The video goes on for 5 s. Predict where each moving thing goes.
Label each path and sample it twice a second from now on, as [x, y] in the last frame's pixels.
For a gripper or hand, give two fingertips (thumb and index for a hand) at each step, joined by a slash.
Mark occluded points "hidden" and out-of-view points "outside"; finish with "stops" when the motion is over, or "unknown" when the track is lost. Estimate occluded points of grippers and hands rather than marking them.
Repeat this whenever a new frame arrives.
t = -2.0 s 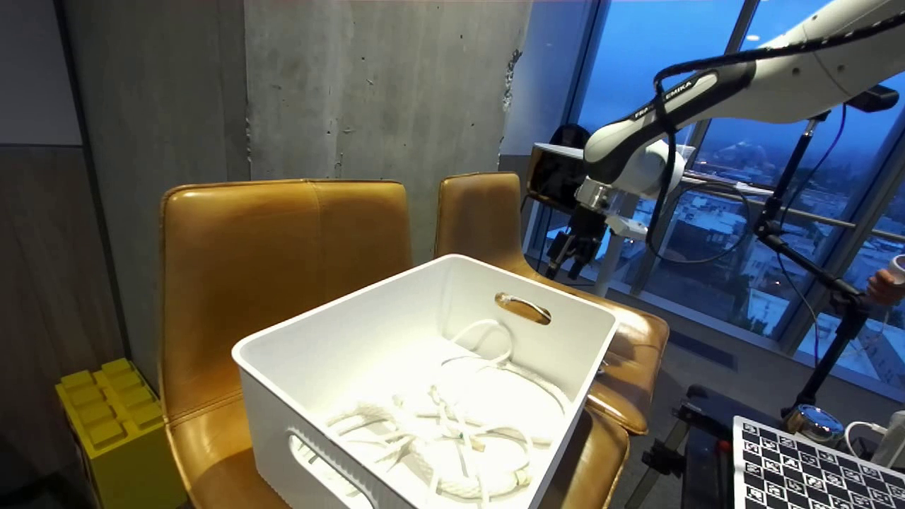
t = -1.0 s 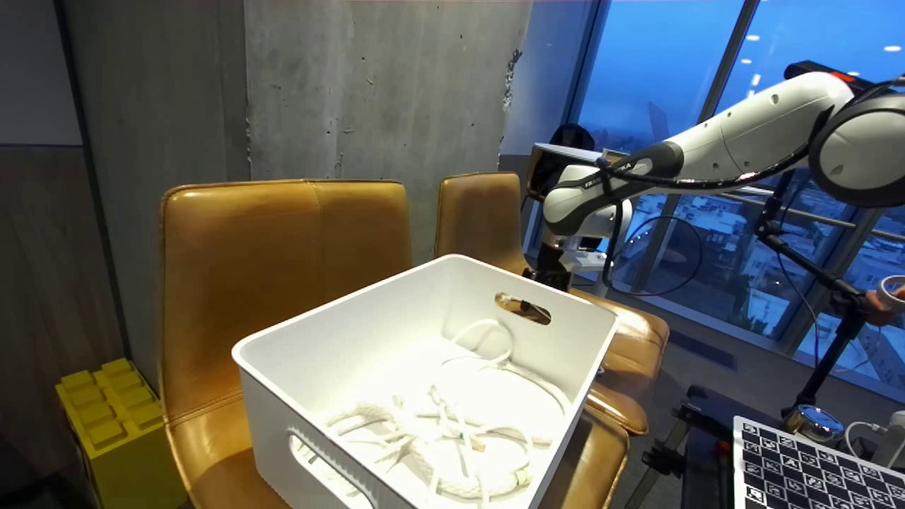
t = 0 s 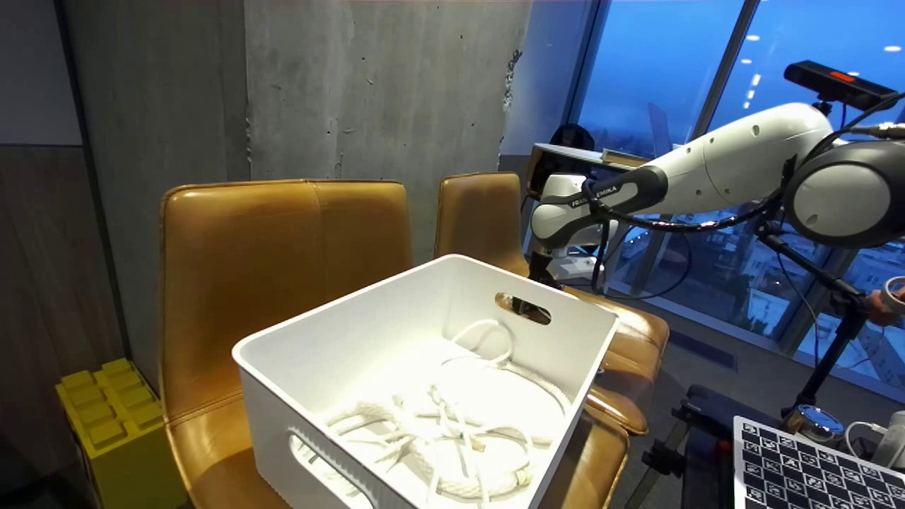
long white rope: [520, 317] [519, 303] [518, 290] [509, 264] [496, 229] [482, 195] [458, 143] [432, 159] [463, 220] [578, 328] [624, 379]
gripper: [535, 318]/[534, 318] [535, 317]/[535, 317] [516, 278]/[516, 278] [483, 199]/[483, 199] [476, 145]/[476, 145] [480, 119]/[480, 119] outside outside [491, 126]/[491, 126] [640, 262]/[640, 262] [783, 371]/[783, 371]

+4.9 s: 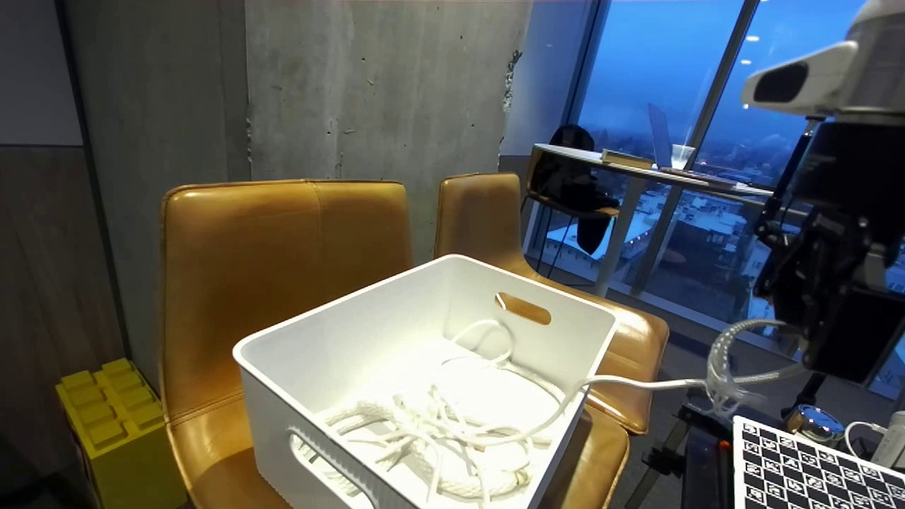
long white rope: [629, 383] [609, 365] [552, 328] [495, 381] [484, 394] stops
human hand: outside outside outside outside [904, 246]/[895, 259] [890, 259]/[873, 273] [876, 271]/[858, 282] [874, 278]/[857, 288] [877, 282]/[861, 292] [883, 283]/[868, 292] outside
gripper: [769, 361]/[769, 361] [700, 293]/[700, 293] [562, 216]/[562, 216] [540, 226]/[526, 228] [580, 204]/[559, 199] [574, 237]/[550, 235] [549, 268]/[523, 268] [528, 285]/[501, 287] [517, 299]/[493, 302] [515, 303]/[507, 305] [515, 302]/[511, 303]

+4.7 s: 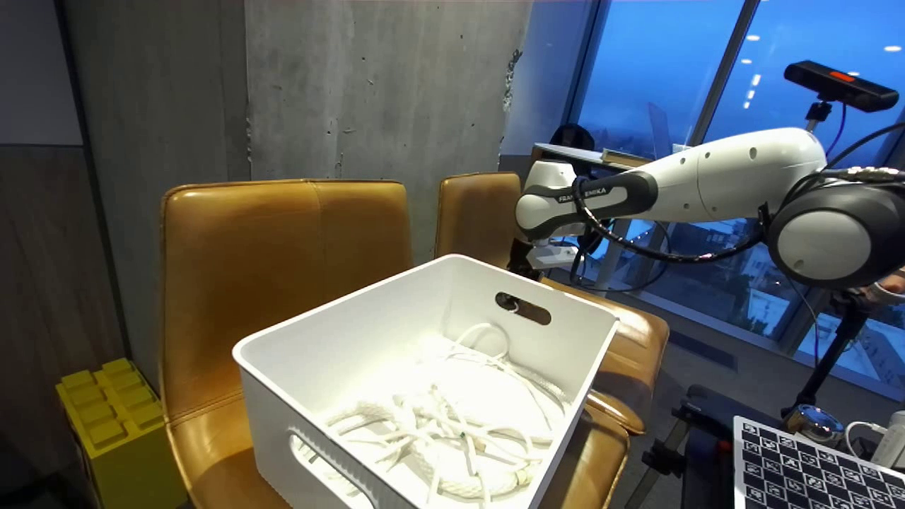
short frayed white rope: [509, 308] [505, 280] [500, 252] [498, 225] [532, 212] [574, 216] [586, 250] [589, 339] [577, 404] [537, 357] [455, 429]
gripper: [515, 303]/[511, 304] [510, 289]/[507, 290] [491, 225]/[488, 225] [500, 202]/[497, 202] [526, 185]/[525, 185] [558, 188]/[558, 187] [565, 210]/[568, 211] [573, 299]/[578, 303] [582, 372]/[586, 381] [533, 306]/[534, 312] [518, 309]/[517, 329]

